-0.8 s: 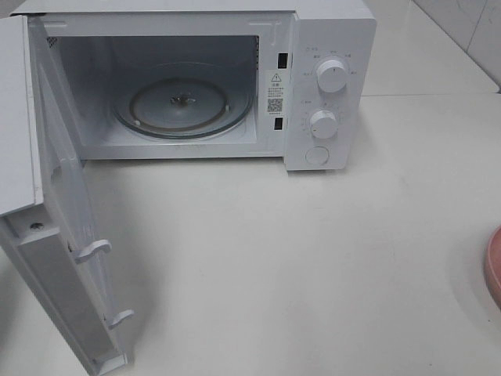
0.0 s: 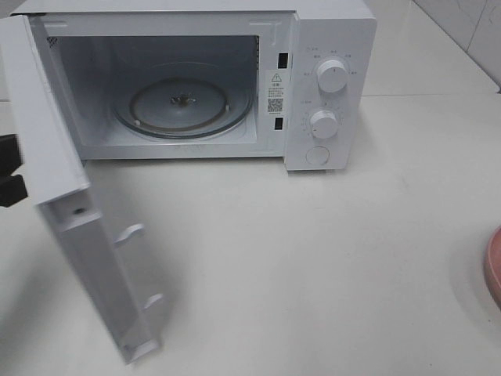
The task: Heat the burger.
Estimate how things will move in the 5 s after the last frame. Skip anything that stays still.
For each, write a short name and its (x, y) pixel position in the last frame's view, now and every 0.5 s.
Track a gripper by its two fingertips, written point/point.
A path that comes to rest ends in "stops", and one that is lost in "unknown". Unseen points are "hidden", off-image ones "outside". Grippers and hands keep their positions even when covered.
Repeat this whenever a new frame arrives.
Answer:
white microwave door: (74, 186) (153, 124) (157, 99) (157, 100) (157, 97) stops
black robot gripper: (17, 143)/(25, 186) (105, 126)/(99, 170) (176, 116)/(180, 155) (225, 95)/(240, 128) (251, 73)/(274, 101) (275, 70)/(298, 99) (271, 90)/(295, 113) (243, 153)/(251, 181) outside outside outside

